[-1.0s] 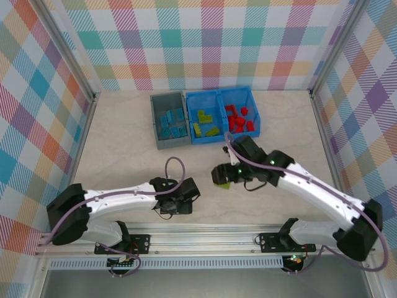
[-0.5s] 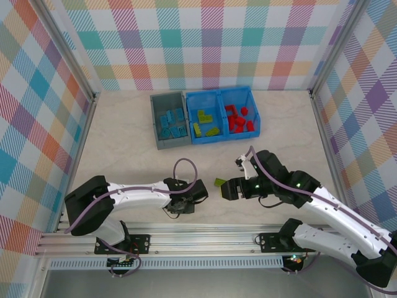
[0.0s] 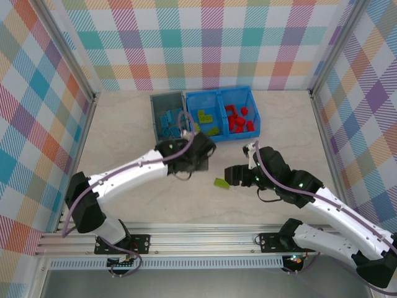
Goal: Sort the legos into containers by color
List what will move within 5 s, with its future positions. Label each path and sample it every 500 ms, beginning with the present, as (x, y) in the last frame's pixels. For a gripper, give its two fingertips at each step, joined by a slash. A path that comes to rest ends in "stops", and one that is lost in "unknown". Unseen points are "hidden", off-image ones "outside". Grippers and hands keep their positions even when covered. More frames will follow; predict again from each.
long lime green lego brick: (222, 183) (222, 183) (222, 183) (222, 183) (222, 183) (223, 183) (225, 181) hidden hidden hidden (196, 123)
robot's left gripper: (195, 162)/(202, 162) (206, 126)/(212, 126) (205, 126)/(211, 126) (203, 124)/(214, 123) (191, 138)/(206, 138) (181, 191)/(194, 194) (183, 188)/(196, 190) (181, 166)/(196, 165) (193, 127)/(209, 124) (200, 125)/(216, 125) (186, 135)/(203, 133)
robot's right gripper: (226, 172)/(240, 170) (213, 140)/(230, 138) (215, 142)/(231, 140) (222, 155)/(240, 154) (221, 184)/(240, 179) (217, 187)/(233, 179) (221, 182)/(229, 179) (214, 150)/(221, 149) (199, 114)/(205, 113) (193, 117)/(201, 117) (197, 103)/(205, 103)

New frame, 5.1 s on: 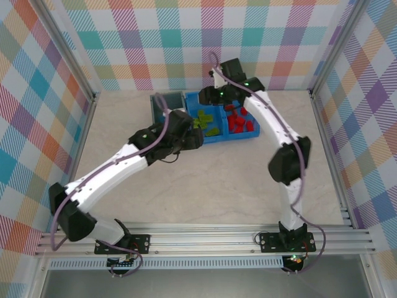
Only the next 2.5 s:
robot's left gripper: (180, 137)/(197, 135) (121, 160)/(142, 148) (109, 166)/(132, 158) (117, 157)/(138, 152) (115, 158)/(136, 152) (123, 150)/(144, 147)
robot's right gripper: (200, 100)/(210, 100) (264, 140)/(290, 143) (269, 152)/(292, 155) (265, 145)/(286, 147) (262, 150)/(283, 151) (265, 140)/(286, 142)

